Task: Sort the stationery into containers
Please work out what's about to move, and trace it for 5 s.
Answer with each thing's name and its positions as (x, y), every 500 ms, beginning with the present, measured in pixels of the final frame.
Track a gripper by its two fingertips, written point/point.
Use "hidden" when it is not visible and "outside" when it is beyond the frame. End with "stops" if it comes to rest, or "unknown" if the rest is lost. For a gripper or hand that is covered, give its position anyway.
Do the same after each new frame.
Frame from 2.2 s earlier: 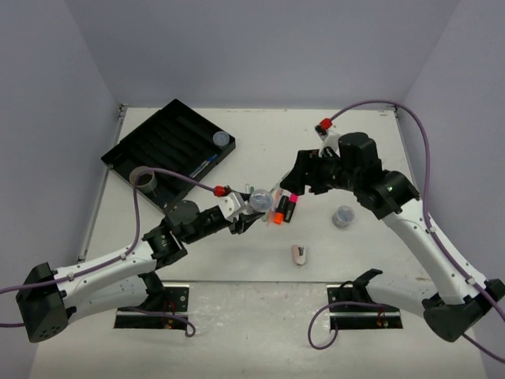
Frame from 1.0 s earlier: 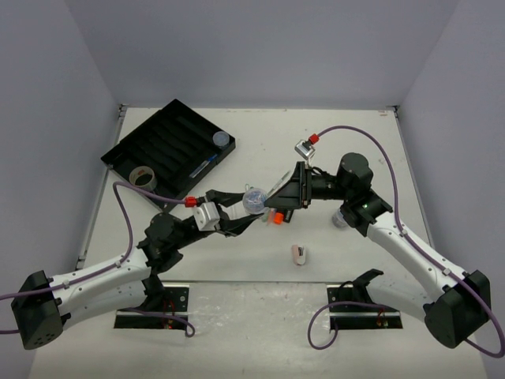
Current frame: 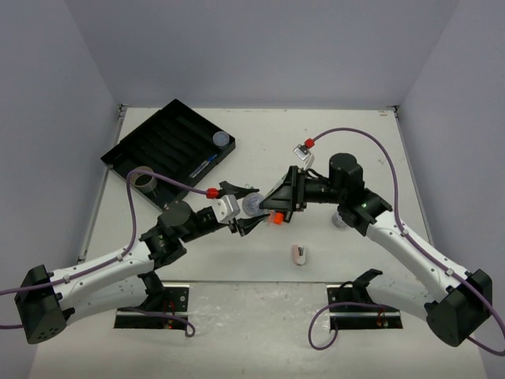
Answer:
small clear jar of paper clips: (253, 205) (251, 197) (241, 145) hidden hidden hidden hidden (188, 120) stops
robot's left gripper: (260, 190)/(269, 212) (259, 191)/(268, 210) (226, 128)/(244, 133) (185, 103)/(200, 102) (182, 103)/(196, 102) (178, 112)/(191, 111) (176, 112)/(194, 110) (173, 101)/(195, 97) (172, 110)/(197, 100) (204, 160)/(230, 160) (215, 168)/(240, 171)
robot's right gripper: (260, 205)/(265, 206) (260, 204)/(267, 205) (295, 181)/(311, 183) (295, 199)/(312, 196) (295, 203)/(313, 200) (295, 202)/(314, 199) (295, 202)/(314, 199) (295, 201)/(315, 198) (318, 190)/(345, 197) (333, 205)/(360, 215) (336, 208)/(360, 220)

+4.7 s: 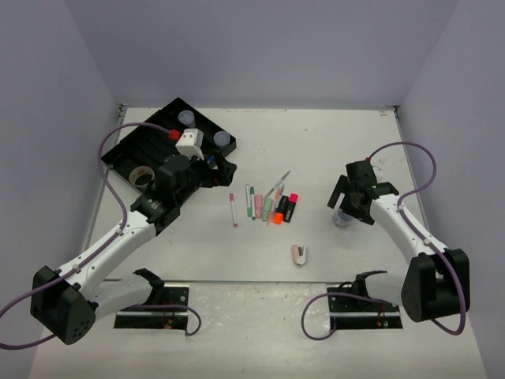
small clear jar of paper clips: (342, 217) (342, 216) (313, 208) (286, 201) hidden hidden hidden (277, 210) (268, 214) (262, 216) (263, 211)
robot's left gripper: (209, 164)/(235, 166) (215, 168)/(240, 171) (229, 177)/(251, 186) (273, 198)/(287, 224) (279, 198)/(289, 217) (279, 194)/(293, 221) (284, 200)/(290, 214) (277, 202)/(284, 216) (266, 204)/(273, 220) (268, 206)/(273, 224) (268, 191)/(281, 226)
robot's right gripper: (335, 207)/(361, 219) (334, 210)/(354, 220) (314, 206)/(330, 210) (283, 194)/(298, 191) (282, 207)/(296, 201) (282, 210)/(296, 204) (279, 207)/(294, 201) (274, 200)/(290, 195) (274, 217)/(271, 215) (267, 222)/(263, 221) (263, 215)/(264, 214)

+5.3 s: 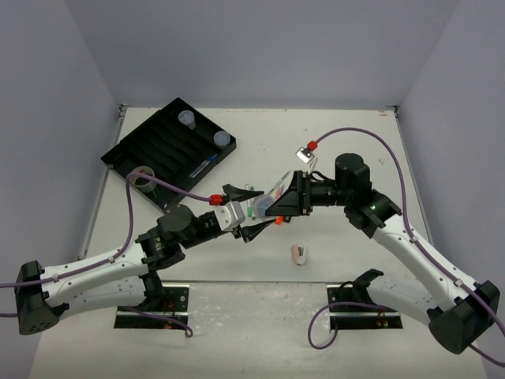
small clear jar of paper clips: (264, 207) (266, 207) (269, 208) (267, 198) (251, 161) hidden hidden hidden (201, 128) stops
robot's left gripper: (265, 193)/(275, 218) (264, 197)/(274, 221) (267, 198)/(275, 218) (268, 195)/(277, 214) (226, 132)/(243, 137) (190, 110)/(203, 107) (191, 119)/(205, 116) (189, 123)/(208, 120) (186, 119)/(210, 113) (186, 166)/(212, 165) (161, 180)/(190, 181)
robot's right gripper: (267, 211)/(271, 211) (270, 212)/(274, 211) (271, 213)/(276, 211) (272, 211)/(281, 207) (303, 190)/(315, 190) (303, 202)/(313, 200) (300, 204)/(309, 202) (300, 205)/(308, 202) (296, 191)/(313, 196) (295, 201)/(318, 205) (291, 243)/(315, 241)

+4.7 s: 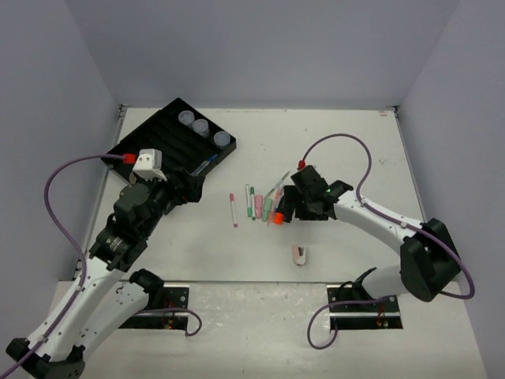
pink mini stapler: (299, 254) (299, 254) (287, 239) (270, 219) (253, 199) (236, 179) (219, 159) hidden hidden (193, 139) (193, 139)
robot's left gripper: (176, 174)/(203, 174) (161, 182)/(190, 183) (163, 184)/(192, 186) (208, 198)/(227, 198) (255, 210)/(267, 211) (274, 214)/(276, 215) (230, 159)/(233, 158) (189, 120)/(192, 118) (182, 127)/(185, 125) (184, 134)/(192, 129) (179, 138)/(198, 123)
robot's right gripper: (288, 216)/(312, 216) (291, 254)/(314, 251) (296, 261)/(305, 259) (281, 244)/(289, 241) (264, 231)/(272, 228) (268, 230)/(276, 227) (276, 223)/(303, 217) (287, 225)/(314, 219) (288, 228)/(315, 222) (288, 230)/(314, 223) (288, 225)/(315, 221)

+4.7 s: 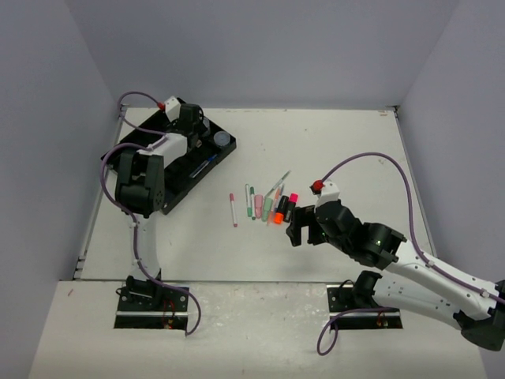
robot's left gripper: (183, 139)/(197, 128) (162, 118)/(183, 101) (160, 162)/(183, 156) (167, 170)/(190, 165) (223, 183)/(241, 184) (258, 186)/(271, 188) (273, 179)/(275, 179) (181, 122)/(183, 121) (161, 131)/(162, 130) (168, 134)/(169, 132) (166, 144)/(178, 126)
robot's right gripper: (287, 230)/(314, 223) (289, 211)/(311, 211) (286, 208)/(295, 208) (287, 209)/(293, 209) (287, 193)/(293, 194) (269, 203)/(274, 202) (265, 203)/(272, 201) (275, 200)/(300, 196) (279, 207)/(304, 203) stops

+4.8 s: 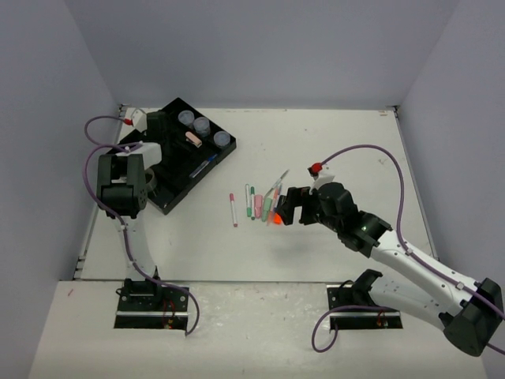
black highlighter with orange cap: (281, 209) (281, 209) (282, 209) (282, 209) hidden hidden hidden (285, 197) hidden hidden hidden
clear green pen: (276, 183) (276, 183) (276, 183) (272, 182) (259, 177) (251, 174) stops
robot's left gripper: (168, 137)/(171, 134) (167, 138)/(179, 120) (169, 160)/(186, 147) (172, 176)/(192, 168) (191, 180)/(210, 176) (240, 188)/(255, 187) (270, 183)/(278, 184) (268, 177)/(278, 179) (288, 183)/(290, 184) (264, 155)/(265, 155) (168, 119)/(169, 118)
robot's right gripper: (277, 210)/(302, 205) (275, 211)/(300, 210) (276, 214)/(286, 214) (278, 215)/(284, 215) (285, 216)/(291, 217) (274, 207)/(281, 207) (272, 204)/(278, 203) (280, 207)/(287, 206) (276, 208)/(282, 207) (278, 205)/(306, 203) (291, 207)/(319, 206)

